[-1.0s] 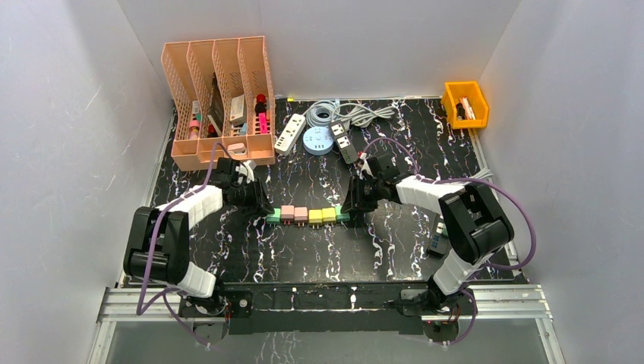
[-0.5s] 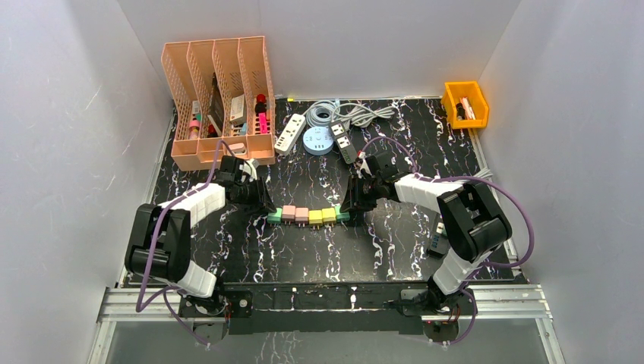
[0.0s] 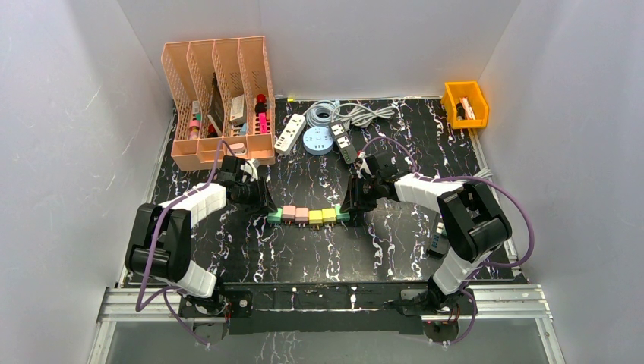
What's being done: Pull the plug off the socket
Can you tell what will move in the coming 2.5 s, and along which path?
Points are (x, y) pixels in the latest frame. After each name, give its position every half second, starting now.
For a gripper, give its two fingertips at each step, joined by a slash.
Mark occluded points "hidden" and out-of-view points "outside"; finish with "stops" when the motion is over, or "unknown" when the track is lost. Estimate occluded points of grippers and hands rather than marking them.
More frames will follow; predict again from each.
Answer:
robot's left gripper: (269, 212)/(277, 210) (268, 213)/(279, 209) (264, 197)/(276, 194) (239, 175)/(260, 169) (226, 144)/(254, 139) (224, 141)/(252, 134)
robot's right gripper: (341, 210)/(349, 211) (340, 209)/(348, 210) (345, 196)/(355, 198) (354, 177)/(370, 180) (373, 154)/(395, 160) (379, 145)/(403, 151)

